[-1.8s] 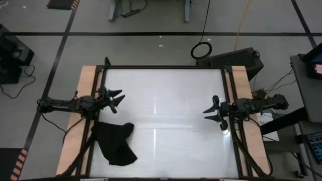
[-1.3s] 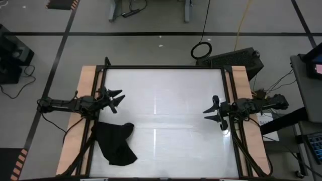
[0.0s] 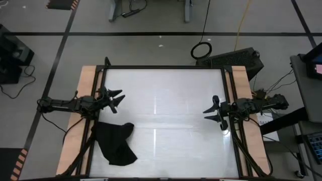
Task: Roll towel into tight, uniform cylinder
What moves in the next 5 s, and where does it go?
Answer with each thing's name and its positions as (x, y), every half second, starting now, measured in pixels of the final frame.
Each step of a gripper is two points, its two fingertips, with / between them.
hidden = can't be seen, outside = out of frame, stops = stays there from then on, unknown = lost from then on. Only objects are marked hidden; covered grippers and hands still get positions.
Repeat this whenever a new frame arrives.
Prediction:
robot's left gripper: (123, 91)/(126, 96) (123, 91)/(126, 96) (123, 91)/(126, 96) (122, 89)/(125, 94) (121, 88)/(124, 93) (119, 85)/(121, 91) (118, 81)/(120, 87) (130, 99)/(132, 106) (130, 120)/(131, 127) (130, 120)/(131, 127) (132, 123)/(132, 123)

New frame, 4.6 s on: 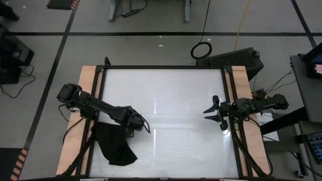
black towel: (115, 142) (116, 141) (131, 134) (154, 124) (153, 124) (154, 124) (159, 118) (160, 118) (160, 118) (161, 120) (165, 125)
robot's left gripper: (131, 120)/(131, 126) (134, 123)/(134, 123) (151, 113)/(151, 113) (160, 105)/(160, 105) (163, 108)/(163, 109) (168, 109)/(168, 109) (173, 96)/(173, 96) (177, 95)/(177, 95) (178, 95)/(178, 95) (174, 97)/(174, 97) (176, 106)/(176, 106)
robot's right gripper: (204, 117)/(203, 113) (204, 117)/(203, 113) (204, 117)/(203, 113) (205, 116)/(203, 112) (205, 116)/(204, 112) (203, 113)/(202, 108) (196, 117)/(195, 106) (190, 112)/(191, 103) (184, 111)/(185, 103) (183, 107)/(183, 107) (186, 113)/(186, 113)

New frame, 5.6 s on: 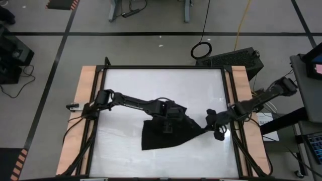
black towel: (169, 130) (172, 129) (172, 129) (172, 129) (172, 129) (172, 129) (171, 126) (169, 117) (166, 114) (164, 113) (164, 113)
robot's left gripper: (174, 115)/(174, 120) (161, 119)/(160, 125) (153, 155)/(152, 161) (152, 151)/(151, 157) (150, 148)/(149, 154) (151, 147)/(150, 151) (147, 136)/(147, 136) (141, 116)/(141, 116) (139, 105)/(139, 105) (139, 94)/(139, 94) (140, 91)/(140, 91)
robot's right gripper: (204, 131)/(204, 131) (207, 129)/(207, 129) (204, 128)/(204, 128) (203, 128)/(203, 128) (203, 128)/(203, 128) (203, 128)/(203, 128) (199, 129)/(199, 129) (198, 111)/(198, 110) (203, 115)/(204, 113) (202, 124)/(202, 116) (190, 140)/(188, 132)

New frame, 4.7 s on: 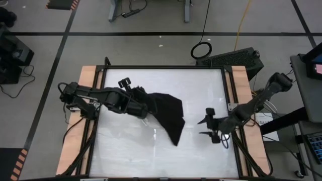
black towel: (164, 113) (164, 113) (164, 113) (165, 114) (167, 118) (170, 123) (173, 129) (173, 127) (172, 111) (173, 91) (178, 114)
robot's left gripper: (139, 91)/(139, 91) (141, 91)/(141, 91) (141, 94)/(141, 94) (142, 95)/(142, 95) (141, 96)/(141, 96) (136, 109)/(136, 109) (125, 114)/(125, 114) (127, 108)/(127, 108) (134, 78)/(134, 78) (139, 73)/(139, 73) (147, 106)/(147, 106)
robot's right gripper: (199, 132)/(198, 124) (182, 144)/(181, 136) (173, 147)/(171, 139) (171, 144)/(170, 140) (175, 145)/(175, 145) (222, 138)/(222, 138) (233, 135)/(233, 135) (221, 120)/(221, 120) (212, 91)/(212, 91) (208, 89)/(208, 89) (225, 125)/(225, 125)

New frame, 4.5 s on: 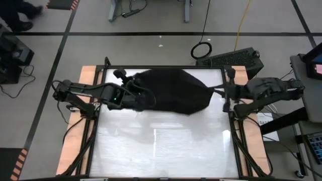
black towel: (173, 91) (178, 114) (182, 134) (177, 133) (174, 125) (175, 122) (175, 121) (174, 120) (170, 116) (164, 111) (158, 113)
robot's left gripper: (139, 73)/(139, 73) (147, 106)/(147, 106) (146, 118)/(146, 118) (151, 90)/(151, 90) (155, 91)/(155, 91) (154, 85)/(155, 87) (161, 97)/(162, 102) (164, 119)/(165, 124) (157, 113)/(158, 118) (149, 99)/(149, 104) (140, 94)/(139, 99)
robot's right gripper: (208, 89)/(208, 89) (225, 125)/(225, 125) (241, 130)/(241, 130) (205, 104)/(205, 104) (203, 100)/(203, 100) (204, 93)/(206, 89) (202, 99)/(204, 92) (197, 107)/(198, 102) (192, 115)/(192, 110) (188, 125)/(188, 120) (179, 139)/(178, 134)

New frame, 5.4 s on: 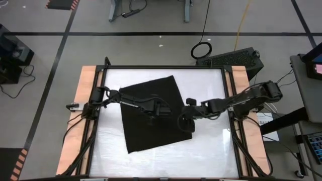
robot's left gripper: (154, 105)/(154, 110) (159, 107)/(158, 112) (158, 108)/(157, 113) (158, 108)/(157, 113) (157, 108)/(157, 113) (157, 107)/(157, 112) (156, 105)/(156, 111) (147, 111)/(147, 117) (135, 113)/(136, 118) (127, 118)/(129, 123) (129, 115)/(131, 123)
robot's right gripper: (180, 120)/(181, 115) (179, 111)/(180, 107) (181, 107)/(181, 106) (189, 103)/(189, 102) (196, 102)/(197, 99) (188, 116)/(188, 112) (198, 126)/(197, 122) (195, 120)/(195, 114) (188, 112)/(188, 104) (185, 107)/(184, 101) (185, 106)/(184, 99)

